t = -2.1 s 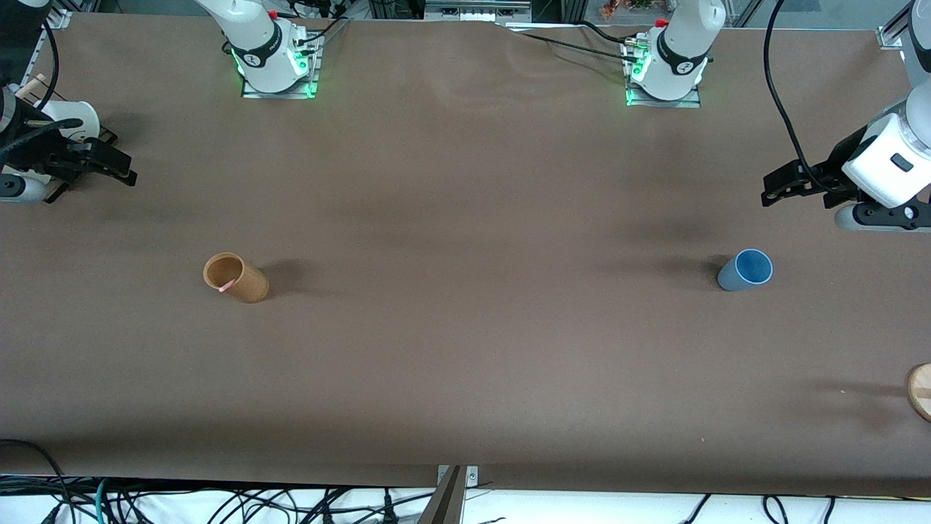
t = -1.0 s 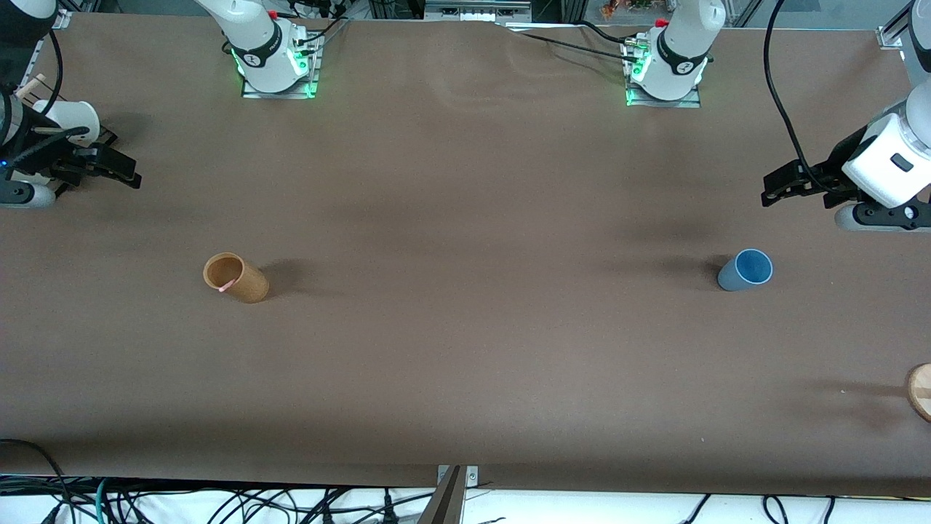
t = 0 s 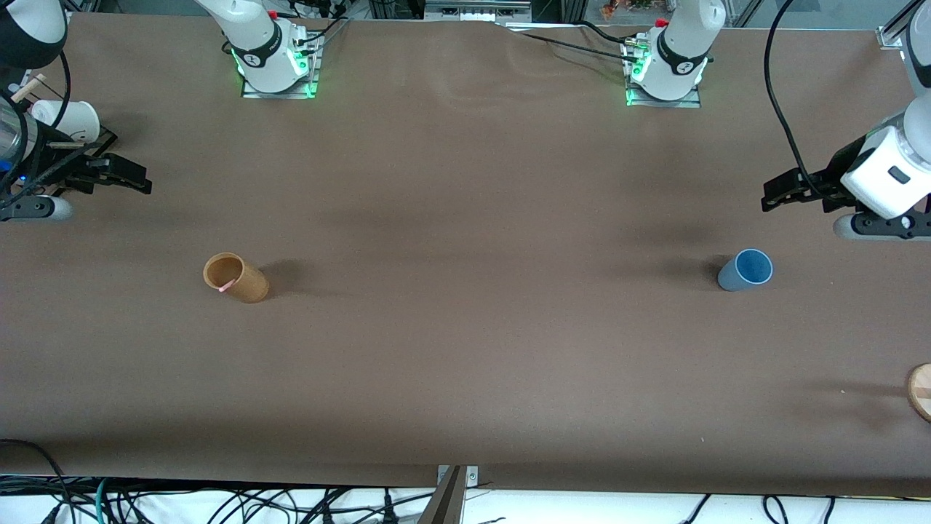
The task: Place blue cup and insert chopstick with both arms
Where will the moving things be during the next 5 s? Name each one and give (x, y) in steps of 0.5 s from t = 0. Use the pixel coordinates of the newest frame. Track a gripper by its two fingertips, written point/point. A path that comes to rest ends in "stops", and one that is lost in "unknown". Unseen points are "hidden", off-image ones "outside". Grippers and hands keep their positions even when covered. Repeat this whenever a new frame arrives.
blue cup: (745, 269) (745, 269) (745, 269) (745, 269) (745, 269) (745, 269) (739, 270) (719, 274) hidden hidden hidden
robot's left gripper: (766, 204)/(823, 205) (747, 242)/(796, 245) (781, 271)/(826, 275) (765, 273)/(808, 278) (756, 273)/(798, 279) (756, 274)/(789, 279) (769, 277)/(772, 278) (752, 277)/(755, 277) (625, 271)/(627, 271) (498, 247)/(500, 248) (468, 260)/(470, 261)
robot's right gripper: (94, 188)/(147, 188) (99, 193)/(152, 187) (98, 193)/(152, 187) (97, 199)/(151, 192) (98, 216)/(151, 200) (133, 267)/(180, 242) (185, 284)/(225, 261) (212, 294)/(241, 278) (223, 291)/(235, 283) (228, 288)/(231, 286) (219, 291)/(223, 289)

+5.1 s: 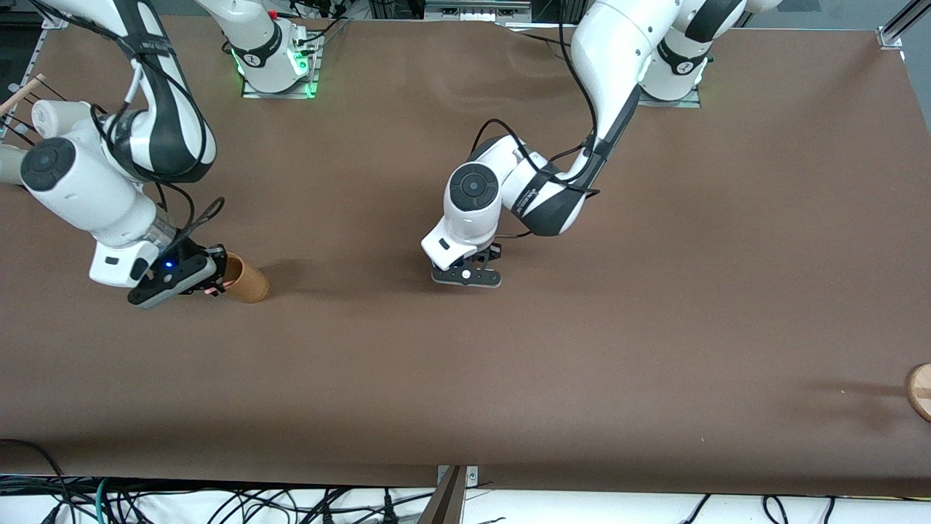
pink chopstick: (225, 285) (208, 268) (221, 239) (283, 227) (378, 238) (429, 255) (439, 271) stops
robot's left gripper: (466, 261)/(468, 261) (460, 264)/(467, 265) (444, 258)/(480, 258) (520, 257)/(570, 255) (655, 251)/(710, 248) (753, 223)/(814, 226) (774, 192)/(835, 194) (769, 188)/(828, 189) (765, 188)/(824, 190) stops
robot's right gripper: (216, 292)/(219, 289) (188, 272)/(192, 270) (208, 248)/(212, 246) (263, 231)/(268, 230) (374, 245)/(379, 244) (421, 255)/(426, 255) (418, 258)/(437, 259) (375, 257)/(425, 262) (288, 232)/(343, 231) (166, 218)/(217, 216) (104, 180)/(156, 183)

